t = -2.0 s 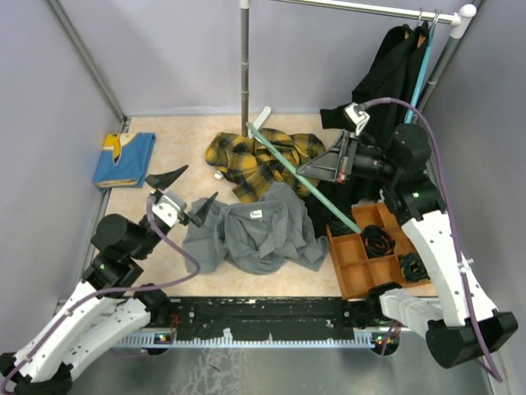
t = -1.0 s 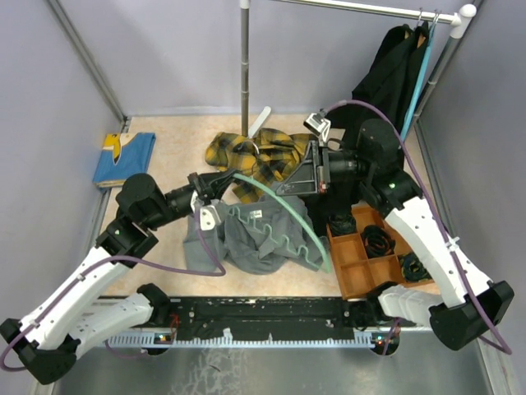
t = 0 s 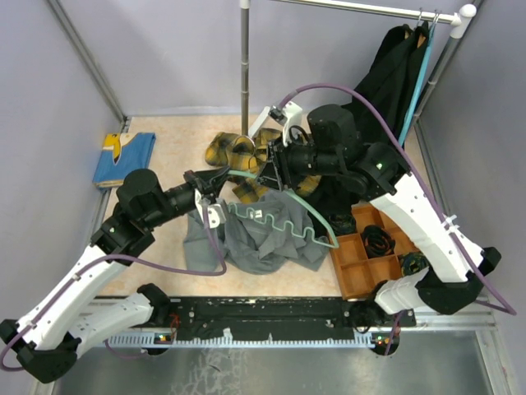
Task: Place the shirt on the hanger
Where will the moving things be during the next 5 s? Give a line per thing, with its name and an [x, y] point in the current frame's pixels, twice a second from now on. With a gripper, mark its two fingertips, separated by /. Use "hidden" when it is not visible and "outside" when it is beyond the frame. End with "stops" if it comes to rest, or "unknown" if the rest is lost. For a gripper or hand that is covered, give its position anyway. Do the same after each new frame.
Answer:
mint green hanger: [278, 206] [276, 208] [275, 210] [282, 207] [289, 212] [295, 215] [297, 217] [301, 216] [302, 216] [307, 216] [319, 221]
robot's left gripper: [231, 170]/[231, 170] [232, 169]/[232, 169] [223, 152]/[235, 177] [208, 165]/[232, 190] [208, 195]/[233, 210] [211, 209]/[236, 217] [206, 213]/[233, 217] [215, 215]/[240, 218] [221, 231]/[242, 232] [228, 235]/[240, 236] [226, 230]/[233, 230]
robot's right gripper: [256, 181]/[261, 177] [258, 188]/[262, 184] [267, 192]/[269, 190] [287, 189]/[289, 188] [295, 198]/[296, 198] [302, 200]/[304, 200] [305, 203]/[307, 202] [309, 202]/[311, 202] [310, 202]/[312, 201] [313, 198]/[315, 197] [323, 208]/[325, 207]

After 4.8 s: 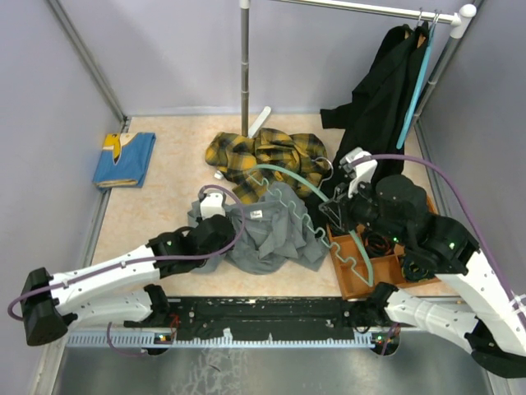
mint green hanger: [316, 218] [325, 228] [325, 229] [318, 222] [314, 218] [309, 216] [309, 220] [304, 219] [292, 212] [288, 206] [289, 198]
grey button shirt: [255, 231] [255, 231] [256, 231] [255, 230] [254, 225] [253, 224] [253, 225] [252, 225] [250, 220] [249, 213] [247, 208]
robot's left gripper: [226, 230]/[235, 231] [231, 223]/[232, 223] [237, 216]/[237, 216] [247, 209]/[247, 209] [244, 195]/[244, 195] [227, 195]/[227, 195] [218, 202]/[218, 202] [219, 205]/[219, 205] [224, 187]/[224, 187] [237, 159]/[237, 159] [244, 137]/[244, 137]
robot's right gripper: [321, 204]/[322, 203] [327, 215]/[328, 213] [323, 216]/[324, 215] [309, 207]/[310, 206] [305, 204]/[306, 203] [299, 208]/[300, 206] [305, 206]/[306, 204] [297, 209]/[298, 207] [280, 201]/[281, 200] [275, 186]/[276, 185] [284, 158]/[285, 157]

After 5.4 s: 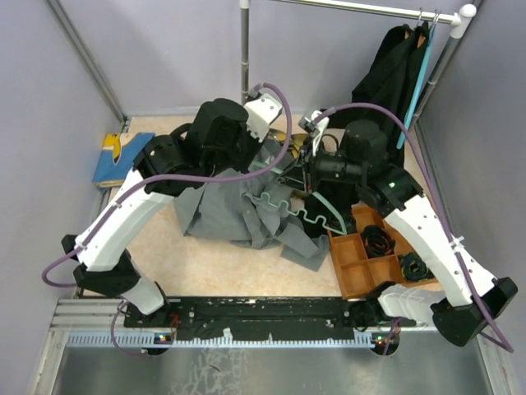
mint green hanger: [289, 191] [304, 188] [308, 194] [309, 204] [309, 210] [304, 204] [303, 204] [302, 206] [306, 190] stops
grey button shirt: [245, 203] [252, 201] [258, 204] [263, 208] [267, 210] [267, 208] [268, 207] [270, 209] [277, 192] stops
robot's left gripper: [256, 148]/[256, 148] [269, 150]/[269, 150] [315, 145]/[315, 145] [282, 195]/[282, 195] [275, 187]/[275, 187] [283, 186]/[283, 186] [294, 201]/[294, 201] [264, 183]/[282, 200] [215, 187]/[246, 204] [202, 177]/[235, 184] [212, 172]/[241, 178]
robot's right gripper: [275, 179]/[275, 177] [284, 171]/[285, 170] [348, 153]/[350, 152] [306, 203]/[307, 202] [295, 194]/[296, 193] [291, 191]/[292, 191] [291, 188]/[292, 187] [295, 192]/[296, 191] [315, 175]/[316, 174] stops

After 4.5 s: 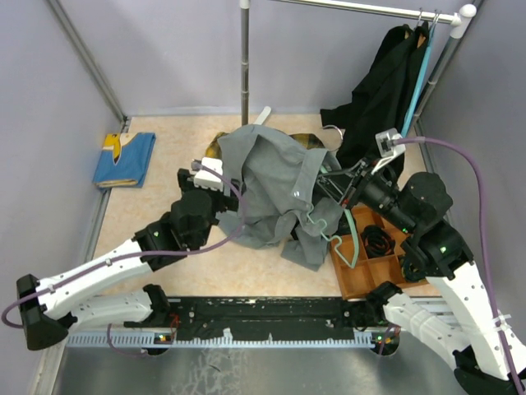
mint green hanger: [307, 190] [307, 190] [307, 190] [307, 190] [307, 191] [308, 196] [310, 198] [312, 201] [314, 196] [301, 189] [297, 185]
grey button shirt: [276, 191] [275, 191] [276, 191] [277, 191] [276, 192] [273, 195] [269, 195] [265, 196] stops
robot's left gripper: [201, 174]/[234, 180] [213, 173]/[242, 180] [220, 172]/[249, 180] [217, 167]/[237, 168] [207, 168]/[219, 168] [200, 137]/[200, 137] [189, 112]/[189, 112] [201, 128]/[202, 128] [181, 123]/[211, 132] [203, 142]/[232, 151] [251, 159]/[277, 175]
robot's right gripper: [316, 174]/[317, 173] [316, 174]/[317, 174] [316, 174]/[317, 174] [316, 175]/[317, 174] [316, 175]/[317, 174] [313, 181]/[315, 181] [312, 194]/[313, 193] [317, 190]/[318, 189] [317, 183]/[318, 182] [299, 172]/[301, 171] [292, 170]/[293, 170]

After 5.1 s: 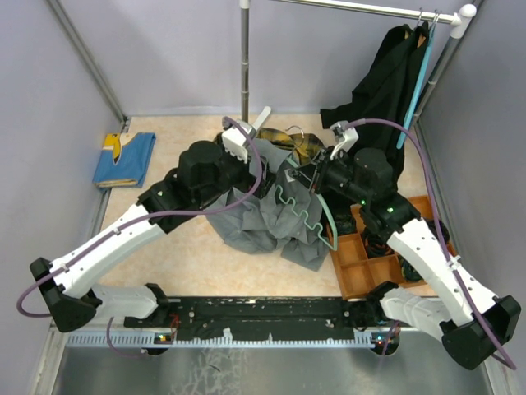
mint green hanger: [297, 184] [296, 184] [293, 183] [290, 176] [289, 168] [291, 151] [296, 114] [302, 87] [304, 92] [307, 96] [311, 95]
grey button shirt: [265, 199] [266, 198] [266, 197] [265, 192] [266, 186] [269, 172] [274, 141] [280, 118] [288, 121] [293, 124] [296, 124]
robot's left gripper: [252, 158]/[279, 174] [264, 158]/[287, 170] [269, 164]/[275, 167] [282, 153]/[282, 153] [290, 160]/[290, 160] [289, 158]/[304, 170] [244, 157]/[268, 166] [256, 161]/[272, 164] [270, 159]/[284, 162] [285, 184]/[298, 193] [304, 183]/[316, 194]
robot's right gripper: [291, 170]/[292, 170] [292, 169]/[293, 169] [292, 168]/[293, 167] [290, 159]/[291, 159] [295, 155]/[296, 154] [302, 142]/[303, 142] [310, 108]/[311, 108] [324, 74]/[324, 73] [329, 78]/[330, 78] [330, 89]/[331, 90] [335, 86]/[335, 87]

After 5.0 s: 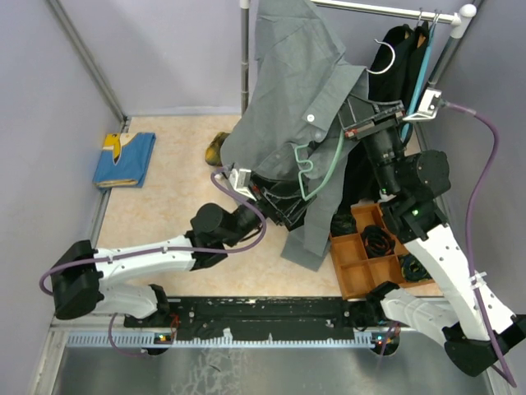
mint green hanger: [311, 95] [315, 95] [313, 107] [307, 127] [307, 138] [310, 141] [310, 143] [310, 143] [308, 147] stops
grey button shirt: [296, 124] [300, 124] [298, 133] [291, 147] [290, 156] [293, 162] [293, 164] [293, 164] [292, 168] stops
robot's left gripper: [305, 183]/[316, 194] [314, 173]/[324, 185] [301, 189]/[309, 201] [299, 197]/[304, 207] [298, 200]/[300, 205] [308, 198]/[311, 201] [314, 200]/[317, 202] [313, 199]/[316, 201] [316, 196]/[319, 197] [316, 202]/[316, 202] [318, 207]/[318, 207]
robot's right gripper: [335, 86]/[335, 87] [344, 83]/[345, 83] [332, 95]/[333, 95] [326, 113]/[326, 113] [325, 126]/[326, 126] [325, 129]/[326, 129] [324, 130]/[325, 130] [323, 131]/[324, 131] [322, 135]/[323, 134] [323, 135]/[324, 135] [319, 130]/[320, 130]

